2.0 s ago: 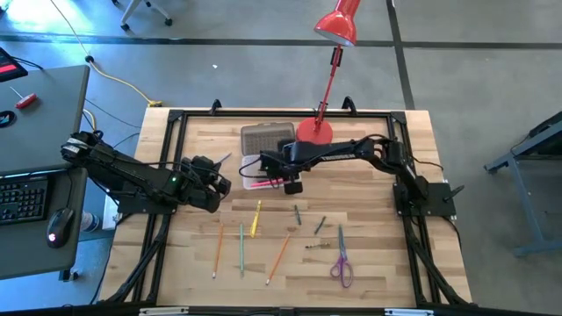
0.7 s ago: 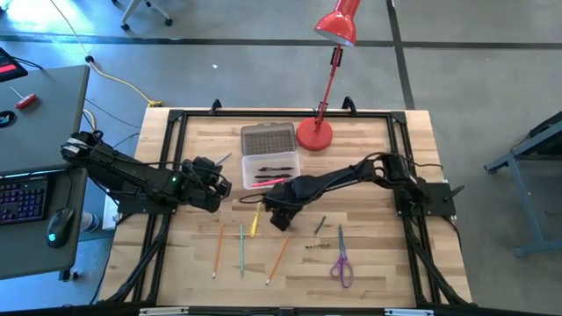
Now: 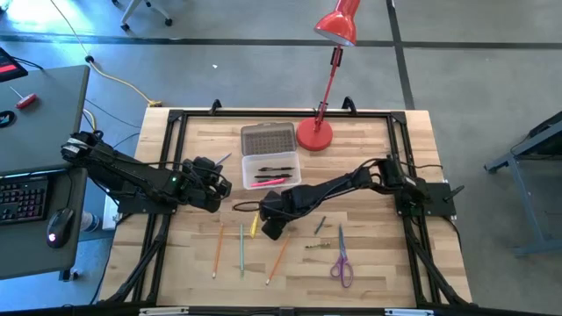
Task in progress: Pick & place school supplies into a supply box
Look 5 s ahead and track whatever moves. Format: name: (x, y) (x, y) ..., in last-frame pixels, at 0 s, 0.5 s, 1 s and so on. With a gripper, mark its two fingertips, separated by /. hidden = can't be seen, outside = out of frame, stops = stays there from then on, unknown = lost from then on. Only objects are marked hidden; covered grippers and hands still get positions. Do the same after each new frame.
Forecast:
robot's right gripper: (280, 219)/(283, 214) (281, 216)/(281, 216) (260, 178)/(260, 178) (275, 177)/(275, 176) (278, 176)/(278, 172) (310, 236)/(307, 232) (321, 235)/(319, 232) (318, 228)/(316, 226) (317, 230)/(316, 228) (307, 224)/(307, 223) (268, 175)/(268, 175)

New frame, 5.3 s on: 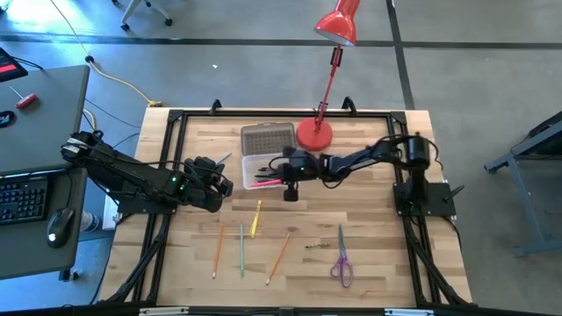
olive green crayon: (318, 246) (318, 246) (318, 246) hidden hidden (316, 243) (299, 220) (272, 172) stops
robot's right gripper: (271, 177)/(271, 177) (268, 175)/(268, 173) (276, 206)/(275, 200) (306, 253)/(304, 247) (311, 254)/(309, 248) (313, 246)/(312, 240) (292, 224)/(292, 223) (272, 172)/(272, 171) (270, 173)/(271, 171) (268, 216)/(267, 212) (260, 227)/(258, 223)

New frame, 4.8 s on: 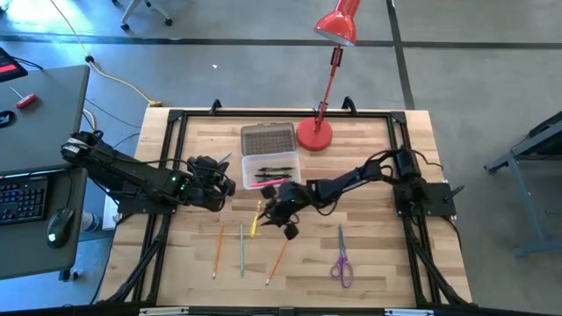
yellow pen: (256, 219) (256, 219) (257, 219) (260, 192) hidden (271, 161) stops
orange pencil: (278, 259) (278, 259) (278, 259) (278, 259) (278, 259) (278, 259) (278, 259) (279, 259) (280, 259) (280, 248) (284, 203)
robot's right gripper: (261, 225)/(259, 221) (254, 228)/(251, 225) (259, 226)/(258, 225) (257, 196)/(257, 195) (262, 163)/(262, 161) (263, 167)/(264, 162) (273, 242)/(269, 237) (280, 262)/(276, 258) (286, 255)/(282, 251) (280, 253)/(279, 253) (270, 189)/(270, 189)

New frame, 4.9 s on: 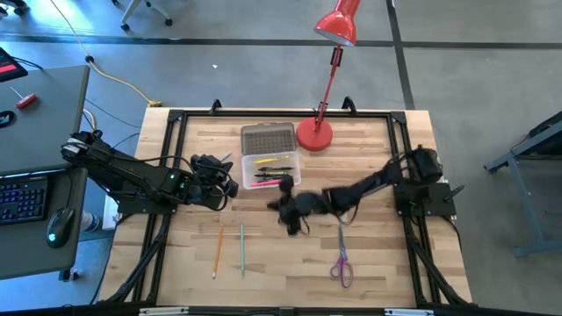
orange pencil: (285, 211) (277, 174) (274, 166) (270, 164) stops
robot's left gripper: (232, 163)/(233, 163) (232, 162)/(233, 163) (232, 161)/(233, 162) (234, 169)/(235, 169) (229, 171)/(230, 172) (232, 174)/(232, 175) (214, 168)/(220, 172) (211, 161)/(218, 166) (214, 163)/(220, 166) (213, 164)/(216, 165) (212, 160)/(217, 161)
robot's right gripper: (268, 205)/(268, 204) (282, 165)/(282, 164) (280, 170)/(280, 169) (275, 167)/(275, 165) (264, 189)/(263, 185) (269, 239)/(268, 234) (270, 237)/(269, 231) (273, 245)/(272, 240) stops

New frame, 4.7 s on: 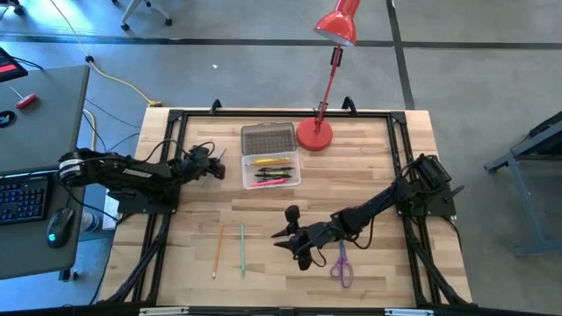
lavender pencil: (213, 168) (212, 166) (214, 165) (225, 160) (226, 160) (226, 160) (227, 158) (227, 158) (228, 157) (231, 153) (227, 148)
robot's left gripper: (213, 162)/(217, 164) (210, 159)/(215, 160) (215, 156)/(216, 156) (239, 143)/(240, 143) (234, 136)/(238, 139) (228, 154)/(232, 156) (223, 154)/(227, 157) (224, 157)/(228, 159) (228, 156)/(229, 156) (235, 148)/(235, 148) (244, 146)/(244, 146)

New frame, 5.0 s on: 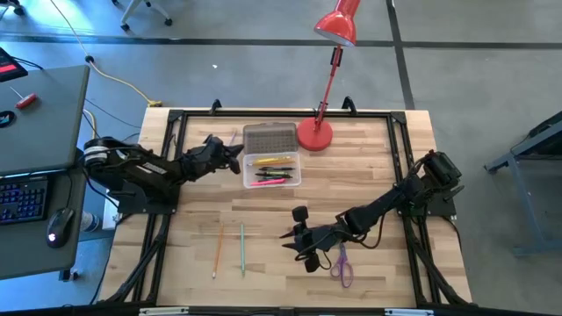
purple-handled scissors: (342, 260) (342, 260) (342, 260) (342, 260) (342, 260) (342, 260) (343, 260) (341, 257) (324, 235) (278, 171) (276, 170)
robot's right gripper: (282, 245)/(281, 239) (287, 246)/(286, 241) (325, 262)/(323, 256) (358, 291)/(355, 289) (350, 284)/(350, 284) (353, 285)/(351, 284) (356, 285)/(350, 282) (353, 286)/(348, 283) (323, 260)/(323, 260) (270, 188)/(270, 188) (268, 185)/(268, 185)

